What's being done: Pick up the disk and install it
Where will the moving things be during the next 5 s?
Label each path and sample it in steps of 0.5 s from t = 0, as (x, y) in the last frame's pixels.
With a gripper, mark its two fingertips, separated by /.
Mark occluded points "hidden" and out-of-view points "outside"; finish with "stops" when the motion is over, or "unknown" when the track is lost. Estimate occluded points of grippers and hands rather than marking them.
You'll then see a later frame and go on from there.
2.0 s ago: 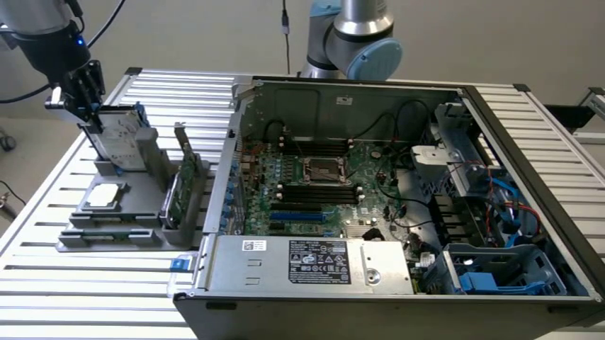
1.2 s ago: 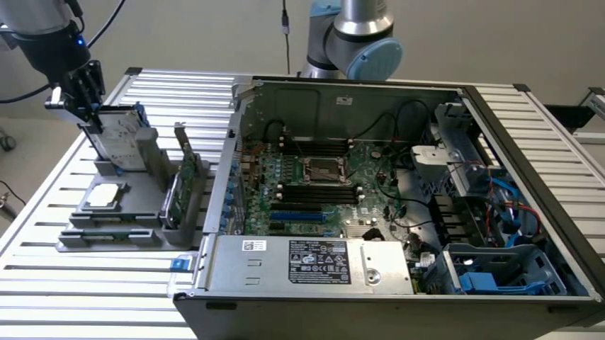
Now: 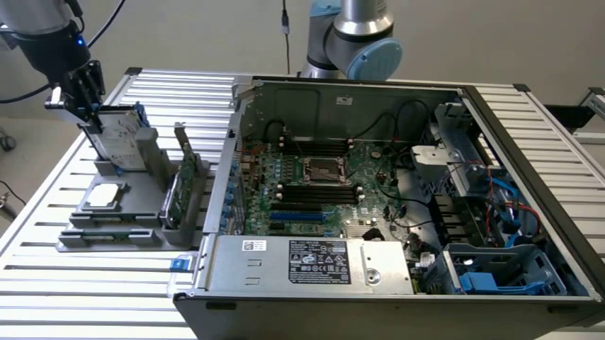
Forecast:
hard disk in blue caddy: (124, 142) (122, 139) (119, 133) (114, 124) (109, 114) (104, 105) (103, 94) (104, 81) (112, 68) (121, 56) (134, 50)
gripper: (104, 126)/(100, 135) (103, 125)/(99, 133) (100, 119)/(95, 128) (95, 111)/(90, 120) (90, 102)/(85, 111) (84, 91)/(78, 99) (80, 78)/(74, 87) (83, 66)/(76, 74) (89, 52)/(83, 60) (98, 38)/(92, 45) (108, 25)/(102, 33)

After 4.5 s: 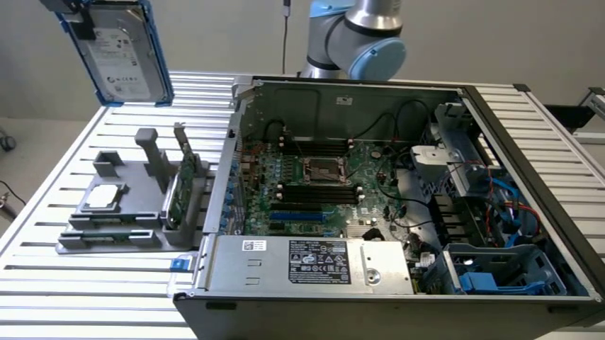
hard disk in blue caddy: (121, 56) (134, 50) (147, 45) (162, 41) (179, 40) (195, 40) (212, 40) (228, 41) (239, 45) (251, 49) (264, 54)
gripper: (98, 38)/(92, 45) (108, 25)/(102, 33) (122, 19)/(117, 27) (138, 19)/(133, 26) (156, 19)/(152, 26) (172, 18)/(169, 26) (189, 19)/(186, 26) (205, 20)/(203, 28) (220, 24)/(219, 32) (228, 29)/(227, 37) (242, 35)/(242, 43)

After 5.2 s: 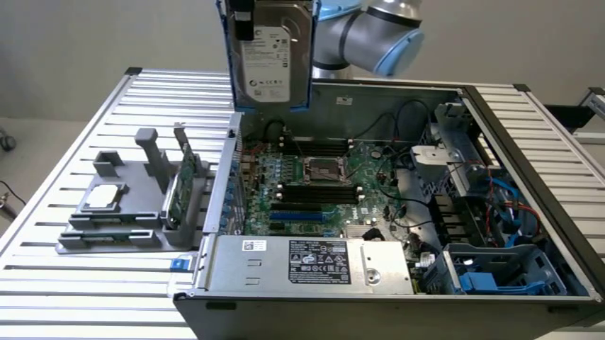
hard disk in blue caddy: (269, 56) (286, 60) (305, 63) (323, 67) (342, 71) (361, 76) (378, 80) (388, 87) (396, 94) (403, 101) (411, 108)
gripper: (248, 37)/(248, 46) (264, 42)/(264, 51) (282, 47)/(283, 56) (300, 51)/(302, 61) (319, 55)/(322, 65) (338, 60)/(342, 71) (356, 65)/(360, 76) (365, 71)/(370, 82) (369, 78)/(375, 90) (376, 85)/(382, 98) (385, 93)/(391, 106)

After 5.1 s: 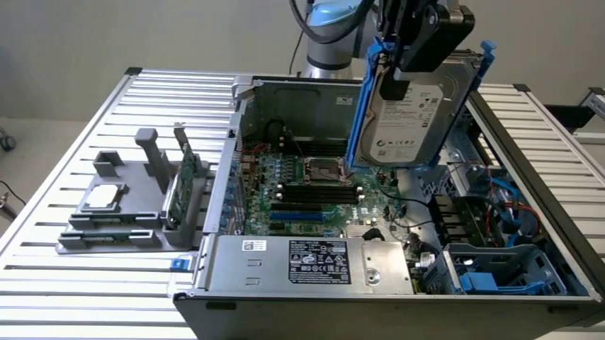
hard disk in blue caddy: (412, 110) (424, 119) (436, 128) (448, 138) (459, 147) (472, 158) (485, 170) (499, 181) (512, 193) (524, 199) (537, 201)
gripper: (387, 94)/(393, 108) (396, 102)/(403, 116) (407, 111)/(414, 126) (418, 120)/(427, 136) (431, 129)/(441, 146) (444, 139)/(455, 157) (458, 149)/(470, 169) (472, 162)/(485, 183) (486, 173)/(501, 196) (502, 179)/(517, 202) (518, 180)/(533, 203)

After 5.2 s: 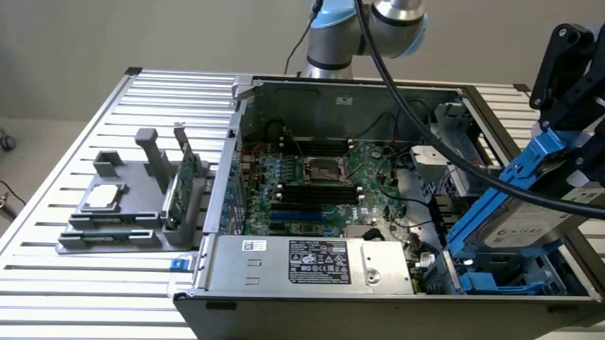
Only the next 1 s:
hard disk in blue caddy: (542, 202) (541, 208) (541, 214)
gripper: (523, 181)/(538, 205) (529, 188)/(544, 211) (525, 194)/(540, 217)

